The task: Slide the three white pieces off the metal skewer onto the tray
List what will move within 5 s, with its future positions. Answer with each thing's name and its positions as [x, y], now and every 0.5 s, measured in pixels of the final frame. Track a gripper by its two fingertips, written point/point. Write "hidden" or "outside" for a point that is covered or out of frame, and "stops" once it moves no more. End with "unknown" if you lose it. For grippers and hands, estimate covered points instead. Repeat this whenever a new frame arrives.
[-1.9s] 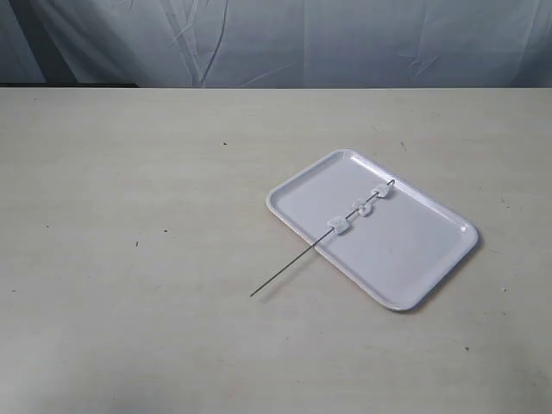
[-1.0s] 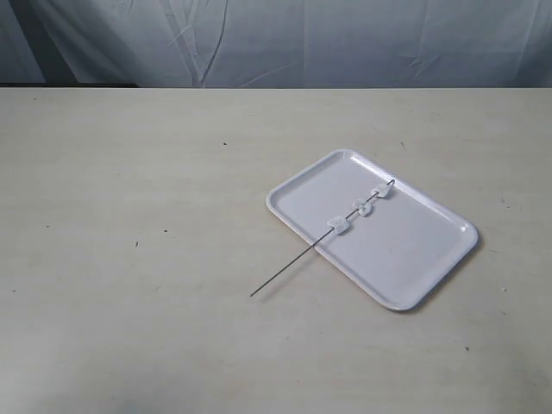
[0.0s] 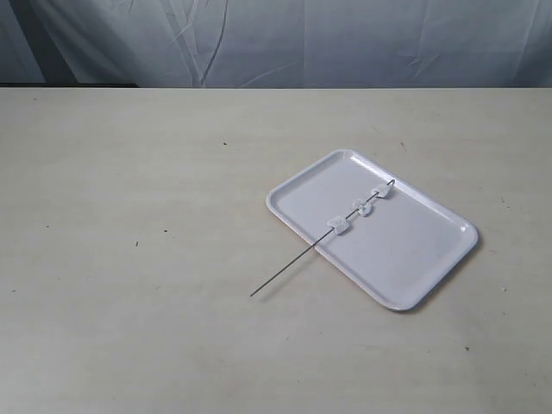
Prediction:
metal skewer: [323, 238] [323, 238] [323, 238] [323, 238] [323, 238] [323, 238] [323, 238] [323, 238] [323, 238] [338, 243] [347, 245]
small white piece: [382, 191] [382, 191] [382, 191] [382, 191] [382, 191] [382, 191] [382, 191] [382, 191] [382, 191] [403, 206] [415, 214]
small white piece: [362, 207] [362, 207] [362, 207] [362, 207] [362, 207] [362, 207] [362, 207] [362, 207] [362, 207] [379, 220] [390, 228]
small white piece: [339, 225] [339, 225] [339, 225] [339, 225] [339, 225] [339, 225] [339, 225] [339, 225] [339, 225] [351, 235] [359, 240]
robot's left gripper: outside outside outside outside [179, 111]/[187, 114] [247, 236]/[265, 252] [258, 248]/[280, 272] [284, 255]/[306, 283] [284, 264]/[305, 293] [288, 270]/[296, 282] [293, 277]/[294, 278]
robot's right gripper: outside outside outside outside outside [527, 151]/outside [496, 152]/[532, 165] [488, 161]/[523, 175] stops

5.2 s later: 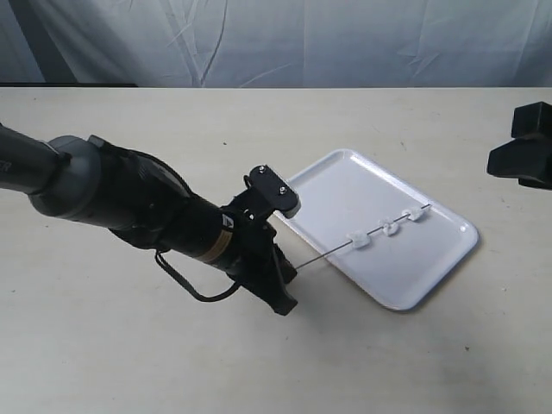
metal skewer: [346, 244] [338, 204] [337, 198] [339, 198] [342, 203] [344, 206] [342, 204] [336, 196] [306, 229] [287, 227] [280, 209]
small white piece: [414, 213] [415, 160] [425, 144] [432, 142] [435, 150] [438, 155] [435, 150] [430, 144] [446, 130] [427, 163] hidden
small white piece: [389, 227] [390, 176] [397, 162] [402, 160] [405, 167] [408, 172] [405, 168] [400, 160] [369, 184] [346, 181] [336, 164]
small white piece: [359, 239] [359, 193] [363, 183] [365, 183] [368, 189] [370, 193] [367, 190] [362, 181] [333, 208] [314, 205] [304, 187]
robot's left gripper: [294, 274]/[295, 276] [291, 239]/[293, 240] [286, 237]/[287, 237] [286, 248]/[287, 249] [287, 248]/[288, 249] [286, 247]/[287, 248] [286, 246]/[287, 247] [278, 237]/[279, 238] [252, 284]/[253, 285] [239, 269]/[241, 270] [237, 257]/[238, 257]
robot's right gripper: [488, 167]/[524, 180] [459, 159]/[490, 178] [435, 141]/[459, 169] [428, 127]/[446, 158] [432, 139]/[446, 160] [429, 141]/[442, 162] [433, 147]/[436, 152] [434, 141]/[436, 145] [447, 124]/[449, 127] [437, 152]/[440, 154] [394, 223]/[397, 225]

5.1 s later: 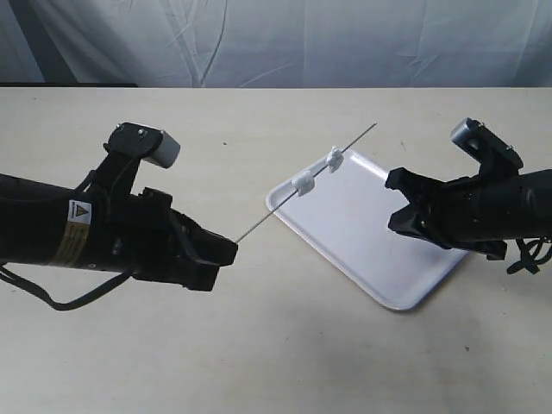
metal skewer: [279, 205] [279, 207] [295, 223] [293, 194] [292, 192] [293, 189] [293, 184] [291, 183] [287, 193] [275, 232] [261, 246]
small white piece: [335, 160] [333, 161] [353, 177] [350, 148] [351, 146] [352, 142] [351, 136] [351, 133] [354, 132] [375, 132] [386, 118]
small white piece: [303, 183] [303, 185] [322, 198] [319, 170] [319, 169] [321, 166] [321, 159] [318, 158] [312, 169] [301, 204] [286, 219]
robot's left gripper: [235, 253]/[236, 254] [236, 254]/[237, 255] [250, 267]/[252, 268] [243, 235]/[244, 236] [246, 240]/[247, 240] [248, 237]/[249, 237] [248, 231]/[249, 231] [246, 232]/[247, 232] [240, 248]/[241, 248] [229, 288]/[230, 289] [218, 300]/[219, 300]
robot's right gripper: [393, 223]/[398, 226] [362, 194]/[385, 215] [336, 151]/[356, 173] [337, 148]/[357, 170] [340, 120]/[360, 143] [340, 121]/[359, 144] [337, 123]/[355, 145] [347, 133]/[350, 137] [353, 135]/[354, 136] [376, 134]/[378, 136] [386, 121]/[387, 122]

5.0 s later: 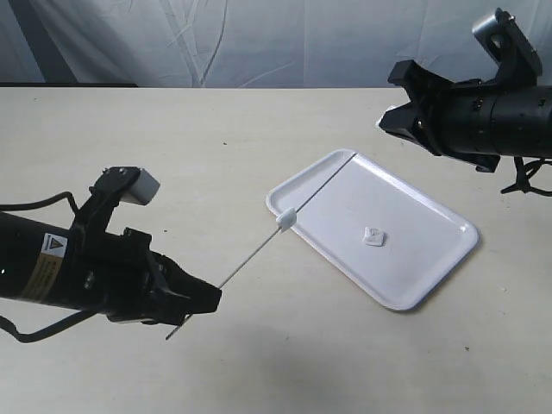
metal skewer: [261, 246] [253, 216] [259, 203] [275, 201] [302, 186] [323, 189] [332, 192] [333, 190] [329, 195] [328, 197] [315, 184]
small white piece: [386, 118] [390, 123] hidden [332, 222] stops
small white piece: [286, 219] [277, 189] [281, 176] [295, 176] [321, 163] [342, 167] [351, 172] [353, 172] [351, 177] [351, 180] [339, 166]
robot's left gripper: [218, 300]/[219, 300] [211, 277]/[212, 278] [220, 250]/[221, 250] [233, 249]/[234, 249] [272, 238]/[273, 239] [286, 242]/[287, 243] [289, 239]/[290, 240] [291, 238]/[292, 239] [283, 235]/[284, 236] [285, 234]/[286, 235] [276, 220]/[277, 221]
robot's right gripper: [386, 121]/[387, 122] [384, 170]/[386, 171] [369, 204]/[374, 208] [333, 191]/[350, 207] [323, 156]/[340, 172] [328, 147]/[344, 165] [341, 156]/[359, 172] [349, 167]/[368, 181] [345, 166]/[363, 182] [346, 158]/[363, 176] [352, 157]/[369, 175]

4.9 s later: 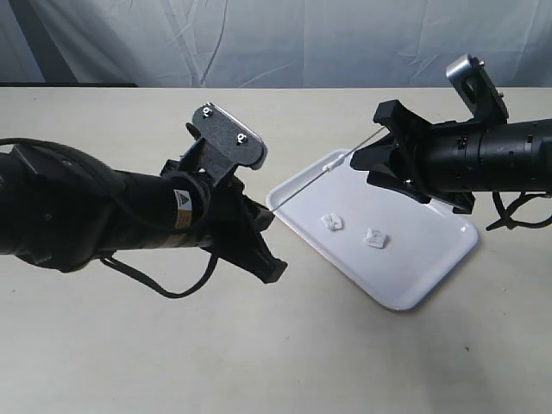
metal skewer: [310, 182] [330, 182] [341, 175] [333, 185] [313, 209] [294, 230] [275, 236] [266, 220] [314, 174] [343, 196] [340, 212]
small white piece: [334, 164] [354, 166] [363, 160] [368, 159] [379, 157] [389, 154] [391, 154] [389, 163] [367, 192] [358, 204] [358, 204]
robot's left gripper: [269, 219]/[271, 220] [285, 215]/[286, 217] [289, 207]/[290, 208] [287, 214]/[288, 216] [274, 254]/[275, 255] [236, 276]/[238, 278] [217, 291]/[219, 292] [222, 272]/[224, 273] [256, 235]/[258, 236] [301, 240]/[302, 241] [297, 258]/[298, 259]
robot's right gripper: [351, 158]/[369, 176] [352, 155]/[369, 174] [359, 161]/[363, 167] [362, 163]/[364, 165] [375, 160]/[376, 161] [391, 160]/[392, 161] [396, 160]/[398, 161] [378, 187]/[379, 188] [363, 184]/[386, 201] [394, 101]/[426, 112] [389, 100]/[420, 113]

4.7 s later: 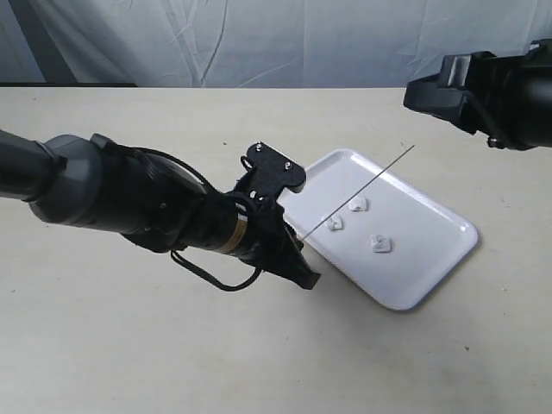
metal skewer: [343, 205] [337, 216] [340, 217] [343, 217] stops
robot's left gripper: [300, 249]/[301, 250] [297, 255]/[298, 256] [299, 250]/[309, 259] [297, 150]/[308, 160] [143, 119]/[155, 126] outside outside outside outside outside outside
robot's right gripper: [397, 92]/[429, 104] [385, 104]/[416, 117] [380, 108]/[411, 121] [389, 108]/[411, 117] [455, 138]/[455, 138] [515, 168]/[515, 168] [550, 165]/[550, 165] outside outside outside outside

